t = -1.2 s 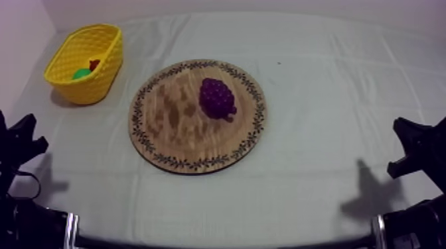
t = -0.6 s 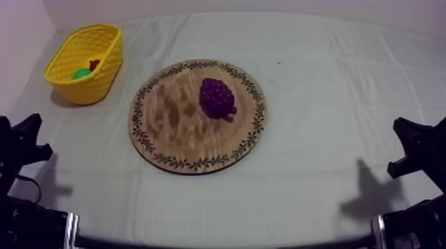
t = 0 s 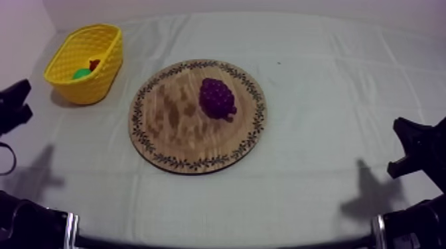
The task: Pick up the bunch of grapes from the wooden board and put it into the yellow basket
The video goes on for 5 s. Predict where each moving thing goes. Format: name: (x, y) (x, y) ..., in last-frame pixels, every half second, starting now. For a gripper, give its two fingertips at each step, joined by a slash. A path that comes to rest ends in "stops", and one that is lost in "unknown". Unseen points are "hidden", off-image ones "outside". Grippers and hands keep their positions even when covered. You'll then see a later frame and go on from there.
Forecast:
purple bunch of grapes: (217, 99) (217, 99) (217, 99) (217, 99) (217, 99) (217, 99) (217, 99) (210, 96) (171, 80) (132, 65) (101, 53)
robot's left gripper: (31, 87)/(31, 87) (33, 26)/(33, 26) outside (145, 7)/(145, 7) (175, 50)/(200, 52) (177, 80)/(229, 76) (192, 97)/(239, 95) (194, 101)/(232, 103) (191, 95)/(222, 98) (124, 68)/(156, 71) (66, 33)/(94, 33)

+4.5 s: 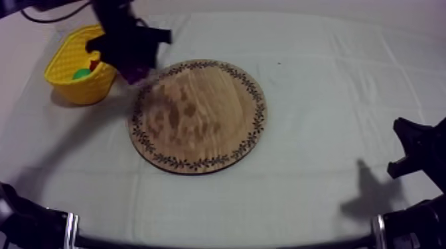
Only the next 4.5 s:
purple bunch of grapes: (132, 65) (101, 53) (70, 41) (79, 50) (91, 60) stops
robot's left gripper: (124, 68)/(156, 71) (66, 33)/(94, 33) (65, 43)/(90, 42) (61, 43)/(94, 45) (52, 36)/(77, 38) (40, 27)/(45, 27) (24, 68)/(24, 68) (34, 120)/(34, 120) (35, 121)/(35, 121) (34, 118)/(34, 118)

